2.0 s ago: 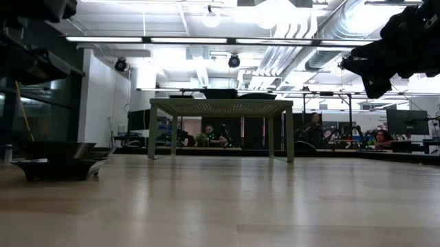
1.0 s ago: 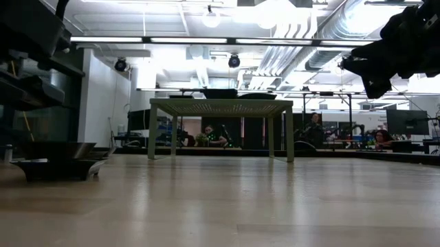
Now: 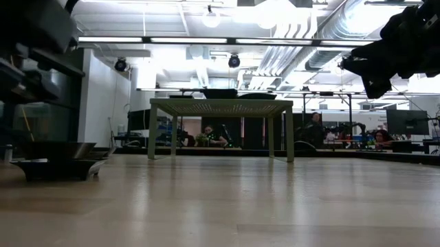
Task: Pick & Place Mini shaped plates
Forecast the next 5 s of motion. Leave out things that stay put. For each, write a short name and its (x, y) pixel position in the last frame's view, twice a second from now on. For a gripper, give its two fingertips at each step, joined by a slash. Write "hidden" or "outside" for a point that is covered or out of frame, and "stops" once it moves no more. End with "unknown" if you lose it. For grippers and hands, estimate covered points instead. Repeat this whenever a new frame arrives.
black oval mini plate: hidden (24, 134) (197, 20) (210, 5) (229, 23) (223, 27) (221, 28) (220, 30) (220, 32) stops
robot's left gripper: outside (11, 110)/(11, 110) (154, 30)/(154, 30) (186, 12)/(186, 12) (205, 29)/(205, 29) (200, 29)/(200, 29) (200, 29)/(200, 29) (198, 32)/(198, 32) stops
robot's right gripper: (351, 55)/(344, 66) (351, 55)/(344, 66) (351, 51)/(344, 64) (351, 45)/(346, 61) (334, 27)/(331, 42) (293, 37)/(298, 46) (257, 29)/(263, 41) (233, 22)/(239, 33) (236, 30)/(243, 40) (239, 35)/(240, 37) (238, 37)/(238, 37)

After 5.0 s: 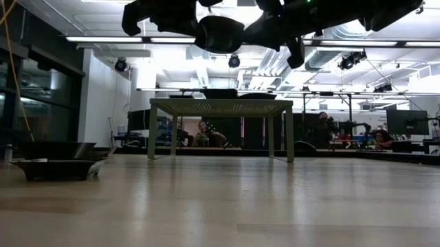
black oval mini plate: (219, 34) (233, 38) (246, 43) (259, 47) (271, 65) (263, 65) (258, 59) (257, 67) (256, 76) (259, 84) (263, 83)
robot's left gripper: (199, 34)/(199, 34) (193, 34)/(203, 32) (186, 18)/(198, 16) (168, 1)/outside (154, 11)/(164, 8) (145, 8)/(155, 5) outside (129, 4)/outside stops
robot's right gripper: (238, 37)/(238, 37) (235, 41)/(235, 41) (245, 49)/(245, 49) (272, 51)/(272, 51) (285, 70)/(285, 70) (276, 66)/(276, 66) (269, 59)/(269, 59) (261, 69)/(261, 69) (252, 75)/(252, 75) (254, 75)/(254, 75) (257, 75)/(257, 75)

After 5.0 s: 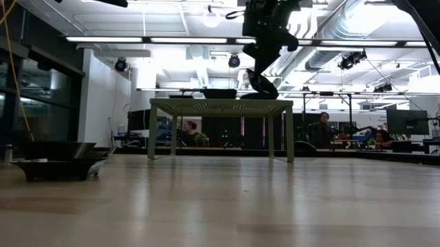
black oval mini plate: (263, 83) (265, 84) (265, 92) (265, 96) stops
robot's left gripper: (129, 5)/outside (129, 5)/outside (129, 5)/outside (129, 5)/outside (114, 31)/(124, 25) (108, 59)/(120, 52) (95, 91)/(103, 82) (86, 115)/(89, 105) (70, 153)/(67, 149) (73, 156)/(65, 152) (71, 155)/(61, 152)
robot's right gripper: (257, 75)/(257, 75) (260, 76)/(260, 76) (261, 77)/(261, 77) (261, 76)/(259, 76) (275, 63)/(275, 65) (294, 20)/(294, 24) outside outside/(353, 5) outside/(377, 10) outside/(385, 5) (411, 2)/(402, 13)

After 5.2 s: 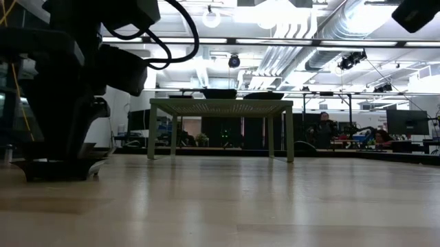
black square mini plate: (58, 169) (58, 169) (57, 169) (56, 169) (55, 169) (98, 129) (146, 87) (178, 63) (181, 67) (182, 72) (180, 81)
robot's left gripper: (71, 155)/(61, 151) (77, 154)/(68, 150) (81, 154)/(73, 150) (72, 166)/(68, 164) (62, 162)/(62, 162) (67, 138)/(67, 138) (142, 80)/(142, 80) (173, 58)/(174, 57) (177, 67)/(177, 66) (171, 73)/(171, 73) (171, 85)/(171, 85)
robot's right gripper: outside/(410, 6) outside/(413, 8) (414, 18)/(404, 26) (412, 21)/(402, 28) stops

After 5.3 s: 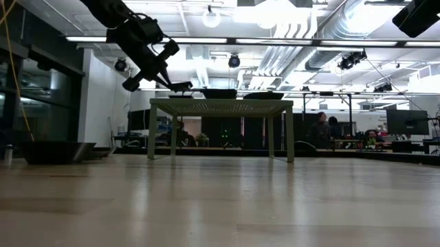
black square mini plate: (179, 86) (180, 88) (181, 90) (182, 92) (181, 94) stops
robot's left gripper: (172, 88)/(172, 88) (173, 91)/(173, 90) (173, 91)/(173, 91) (172, 94)/(173, 94) (171, 95)/(174, 93) (171, 95)/(177, 90) (166, 91)/(171, 87) (158, 91)/(164, 87) (154, 102)/(159, 100) (161, 103)/(165, 101) (157, 101)/(162, 99)

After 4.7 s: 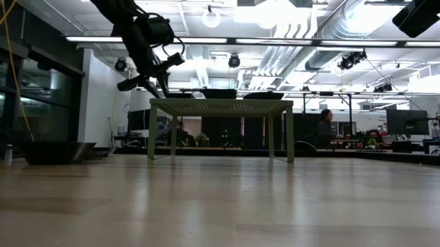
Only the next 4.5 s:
robot's left gripper: (163, 102)/(167, 100) (149, 92)/(153, 90) (96, 81)/(101, 81) (83, 93)/(90, 92) (46, 108)/(66, 110) (20, 131)/(44, 132) (21, 140)/(44, 140) (21, 150)/(45, 148) (26, 143)/(45, 141) (28, 143)/(42, 141)

